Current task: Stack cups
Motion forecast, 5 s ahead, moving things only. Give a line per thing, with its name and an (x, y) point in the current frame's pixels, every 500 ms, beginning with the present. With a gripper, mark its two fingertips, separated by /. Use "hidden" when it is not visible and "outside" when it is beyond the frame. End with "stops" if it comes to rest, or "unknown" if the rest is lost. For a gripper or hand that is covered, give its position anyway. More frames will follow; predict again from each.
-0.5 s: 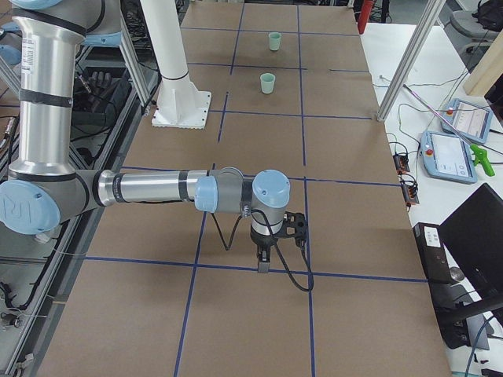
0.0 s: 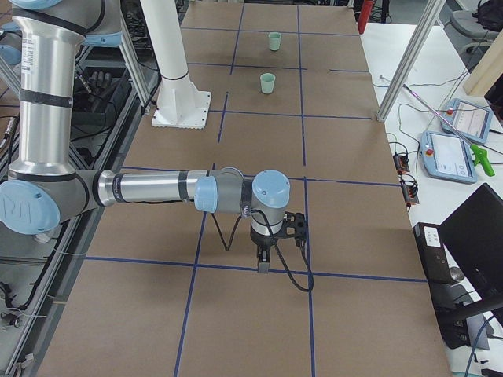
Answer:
mint green cup: (274, 42) (274, 42) (274, 42) (274, 42) (274, 42) (275, 41) (276, 38) (277, 39) (274, 51) (272, 63) (270, 71)
right gripper: outside outside outside (280, 24)/(280, 19) (278, 32)/(277, 28) (276, 36)/(275, 33) (277, 32)/(277, 30) (277, 33)/(277, 31) (274, 44)/(273, 42) (272, 56)/(270, 54) (270, 61)/(268, 58)

